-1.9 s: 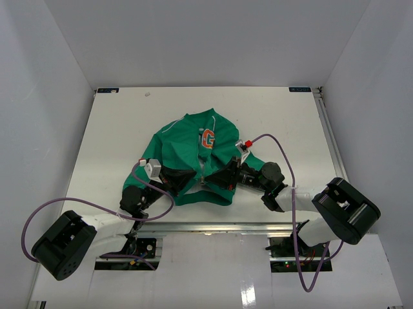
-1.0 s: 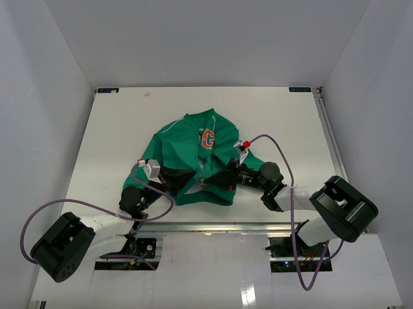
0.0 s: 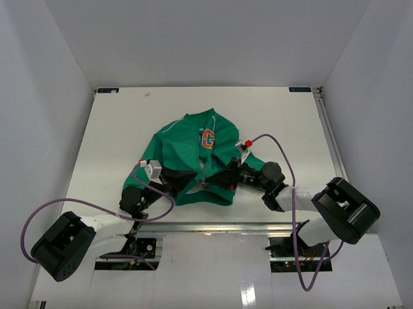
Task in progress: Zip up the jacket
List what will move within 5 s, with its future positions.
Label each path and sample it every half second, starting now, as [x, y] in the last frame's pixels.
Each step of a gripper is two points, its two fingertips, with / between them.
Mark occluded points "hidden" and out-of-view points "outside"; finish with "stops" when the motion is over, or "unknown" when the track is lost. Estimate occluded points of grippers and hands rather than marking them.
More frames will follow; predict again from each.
robot's left gripper: [196, 172]/[196, 172] [196, 171]/[196, 171] [196, 172]/[196, 172] [197, 173]/[197, 173] [197, 174]/[197, 174] [198, 175]/[198, 175] [198, 176]/[198, 176] [200, 180]/[200, 180] [200, 180]/[201, 187] [200, 181]/[202, 189] [188, 165]/[193, 173]

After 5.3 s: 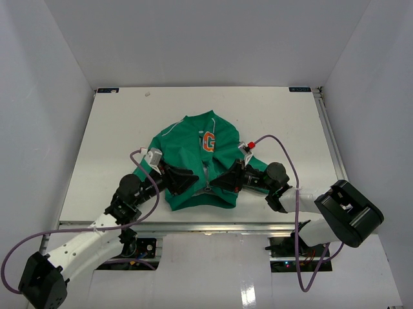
robot's left gripper: [192, 171]/[198, 176] [194, 178]/[200, 182] [199, 181]/[203, 184] [197, 181]/[202, 185] [200, 184]/[204, 187] [202, 185]/[204, 187] [204, 186]/[204, 186] stops

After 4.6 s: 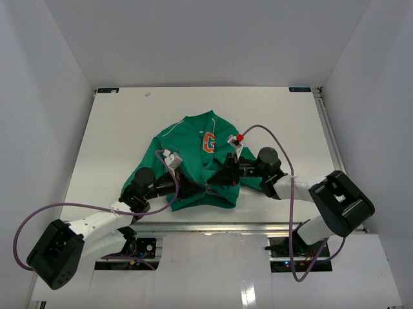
robot's left gripper: [205, 189]/[205, 189] [205, 187]/[205, 187] [202, 182]/[205, 186] [197, 181]/[203, 186] [199, 187]/[204, 190] [202, 185]/[207, 189] [204, 187]/[207, 189] [207, 188]/[207, 188] stops

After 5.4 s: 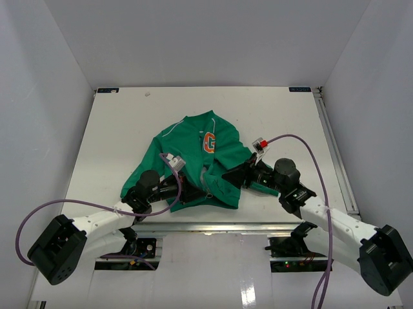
robot's right gripper: [222, 175]/[226, 171] [214, 195]/[217, 191] [211, 196]/[214, 192] [207, 198]/[212, 193] [208, 198]/[214, 192] [207, 197]/[214, 191] [206, 199]/[214, 193] [205, 199]/[213, 193] [204, 198]/[211, 193] [203, 203]/[211, 195] [200, 206]/[206, 197]

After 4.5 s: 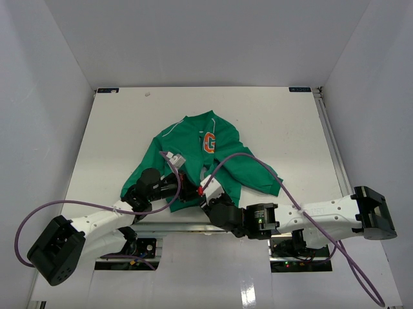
robot's right gripper: [203, 201]/[211, 194] [201, 206]/[207, 197] [198, 203]/[204, 195] [202, 201]/[206, 195] [203, 199]/[207, 195] [207, 196]/[207, 196] [208, 193]/[208, 193] [208, 185]/[208, 185] [205, 179]/[205, 179] [211, 188]/[218, 181] [207, 199]/[214, 192]

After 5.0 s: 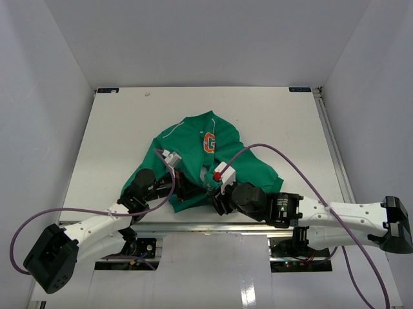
robot's right gripper: [207, 199]/[214, 191] [206, 197]/[213, 190] [204, 198]/[210, 191] [202, 199]/[208, 194] [204, 195]/[206, 193] [207, 187]/[207, 187] [203, 180]/[203, 180] [200, 179]/[201, 178] [204, 173]/[208, 167] [202, 186]/[204, 181] [200, 189]/[203, 184]

